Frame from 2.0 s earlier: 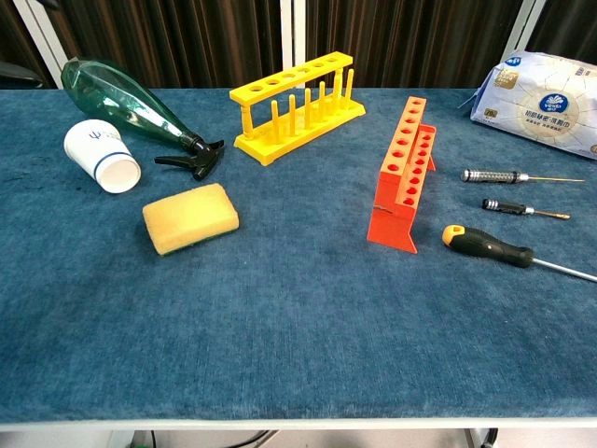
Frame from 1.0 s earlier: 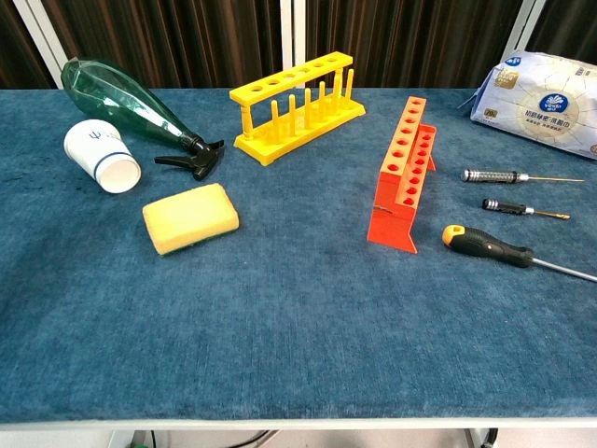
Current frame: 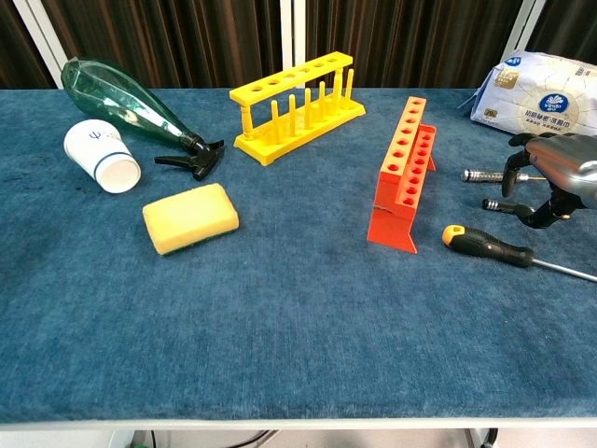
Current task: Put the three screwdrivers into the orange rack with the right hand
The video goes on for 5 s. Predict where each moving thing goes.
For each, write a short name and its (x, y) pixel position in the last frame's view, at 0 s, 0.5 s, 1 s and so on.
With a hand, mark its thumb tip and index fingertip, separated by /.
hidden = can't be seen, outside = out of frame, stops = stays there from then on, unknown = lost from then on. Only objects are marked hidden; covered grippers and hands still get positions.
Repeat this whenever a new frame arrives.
short black screwdriver: (521, 208) (521, 208) (521, 210) (521, 211) (516, 189) (495, 87) (455, 52) (421, 69) (414, 76) (417, 90) (413, 99)
right robot hand: (518, 209)/(506, 194) (512, 212)/(502, 202) (507, 212)/(499, 203) (504, 211)/(499, 204) (502, 186)/(495, 177) (493, 77)/(487, 58) (468, 29)/(454, 20) (434, 55)/(420, 43) (427, 60)/(412, 51) (428, 75)/(416, 65) (423, 85)/(411, 75)

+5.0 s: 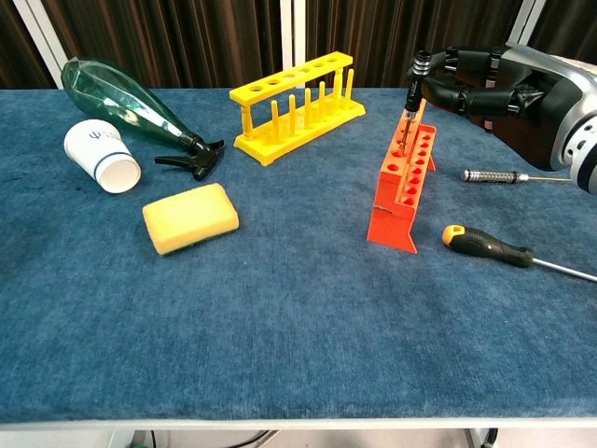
short black screwdriver: (413, 99) (409, 104) (406, 114) (400, 144) stops
right robot hand: (424, 85)/(411, 75) (419, 91)/(407, 81) (416, 97)/(402, 87) (414, 103)/(401, 79) (472, 14)/(466, 5) (548, 97)/(558, 22) (557, 171)/(547, 111) (512, 182)/(505, 147) (491, 185)/(486, 162) (481, 186)/(480, 171) (481, 184)/(480, 172)

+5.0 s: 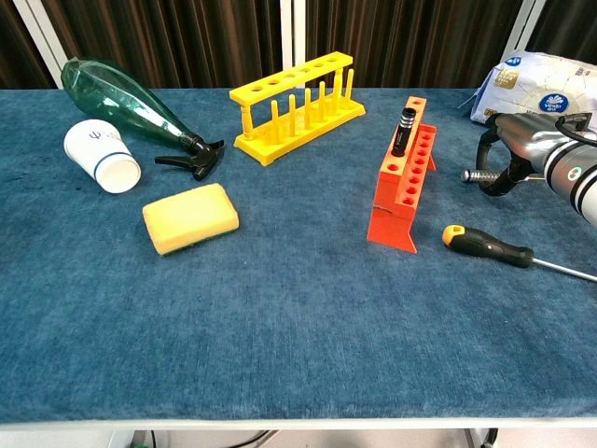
silver-handled thin screwdriver: (513, 177) (514, 178) (523, 160) (532, 79) (485, 37) (448, 44) (438, 48) (434, 47) (431, 44) (428, 44) (426, 56)
right robot hand: (481, 184)/(480, 172) (482, 185)/(482, 173) (499, 158)/(498, 143) (525, 62)/(518, 46) (501, 0)/(487, 0) (469, 0)/(455, 0) (457, 2)/(443, 0) (451, 1)/(437, 0) (448, 0)/(435, 0) (447, 0)/(433, 0) (443, 10)/(428, 6)

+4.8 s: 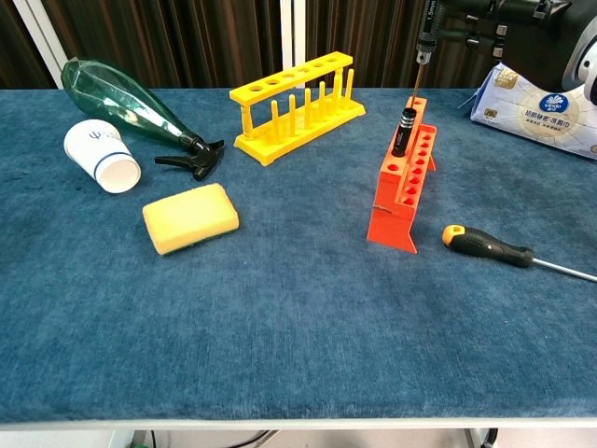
silver-handled thin screwdriver: (425, 48) (427, 69) (423, 94) (419, 107) (414, 116) stops
right robot hand: (442, 1)/(429, 0) (445, 23)/(426, 14) (441, 60)/(424, 47) (438, 72)/(423, 54) (437, 80)/(426, 57) (464, 53)/(461, 26) (504, 41)/(511, 0) (549, 129)/(534, 69) (537, 216)/(509, 163) (501, 250)/(479, 208) (485, 256)/(470, 225)

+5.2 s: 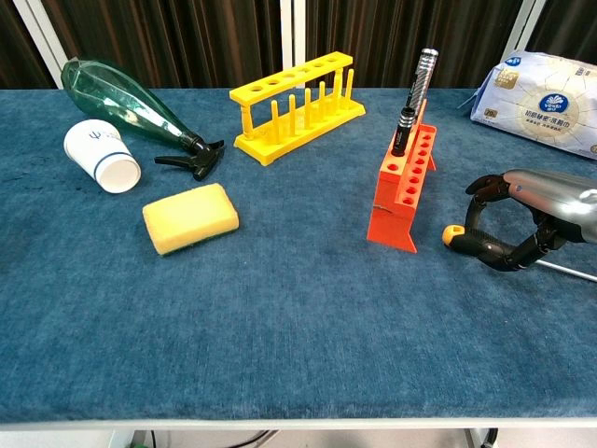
large black and orange screwdriver: (515, 255) (514, 253) (541, 213) (568, 129) (562, 50) (512, 6) (471, 9) (450, 12) (447, 22) (442, 41) (437, 61)
right robot hand: (481, 256)/(469, 230) (477, 253)/(467, 226) (519, 204)/(507, 164) (573, 102)/(561, 60) (595, 30)/(586, 0) outside outside outside outside (460, 9)/(457, 0) (455, 25)/(454, 3)

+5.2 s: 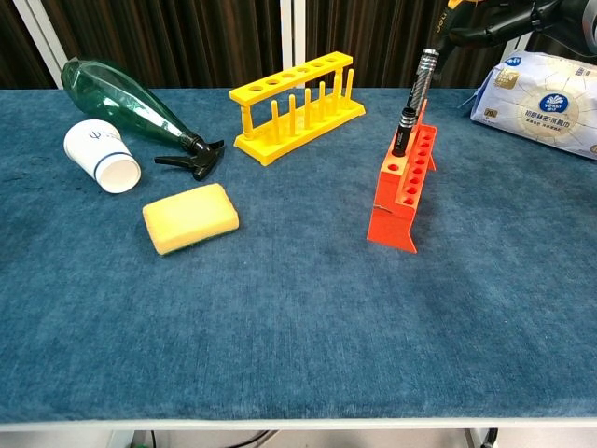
large black and orange screwdriver: (436, 69) (431, 84) (427, 94) (424, 100) (420, 101) stops
right robot hand: (451, 35)/(452, 5) (447, 49)/(448, 18) (443, 59)/(443, 27) (443, 62)/(438, 33) (444, 63)/(430, 35) (448, 34)/(434, 13) (463, 28)/(428, 0) (455, 54)/(405, 12) (445, 68)/(406, 36) (437, 78)/(413, 62) (436, 76)/(417, 61)

